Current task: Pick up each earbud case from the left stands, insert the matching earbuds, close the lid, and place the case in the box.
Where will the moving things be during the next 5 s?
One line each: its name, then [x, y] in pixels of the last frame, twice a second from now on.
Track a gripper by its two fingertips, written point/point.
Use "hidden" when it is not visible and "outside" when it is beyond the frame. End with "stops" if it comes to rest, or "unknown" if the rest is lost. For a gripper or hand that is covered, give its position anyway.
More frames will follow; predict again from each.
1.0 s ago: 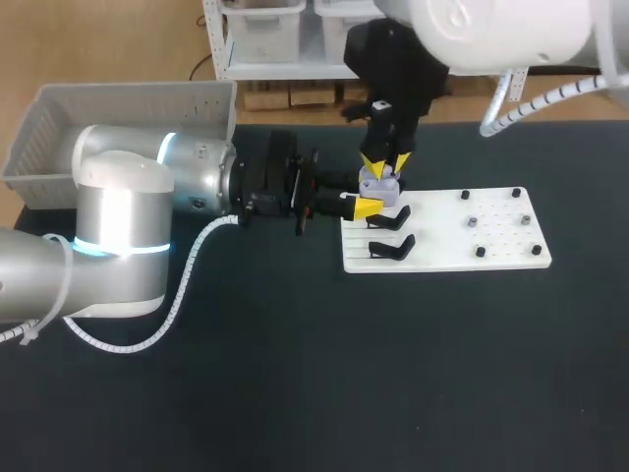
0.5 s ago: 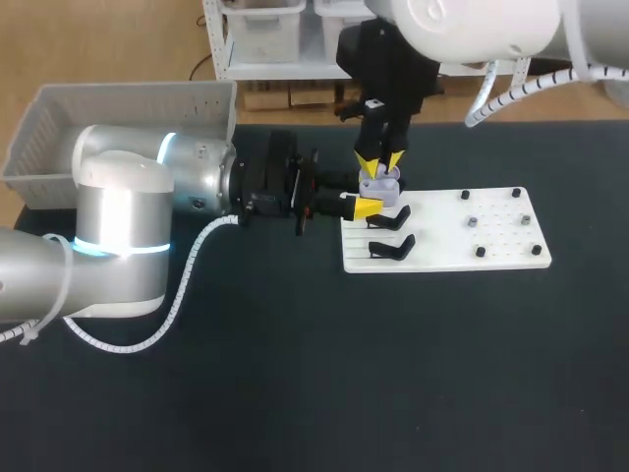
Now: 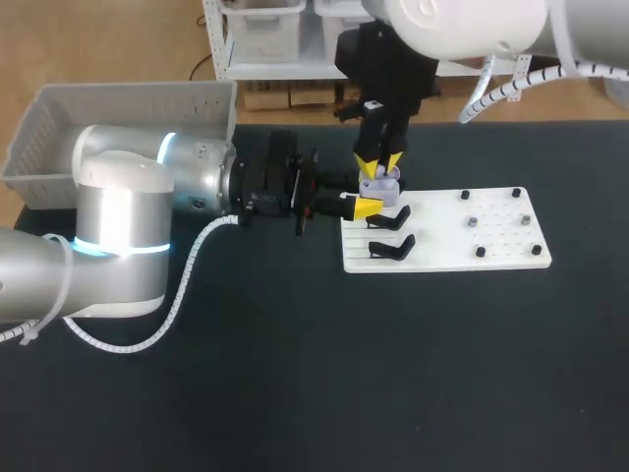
robot's right gripper: [372, 176]/[382, 172] [367, 181]/[377, 177] [366, 179]/[376, 175] [367, 180]/[377, 177] [364, 181]/[377, 177] [350, 158]/[399, 153] [381, 118]/[440, 127] [398, 154]/[456, 164] [394, 170]/[452, 179] [397, 170]/[455, 179] [423, 131]/[480, 141]

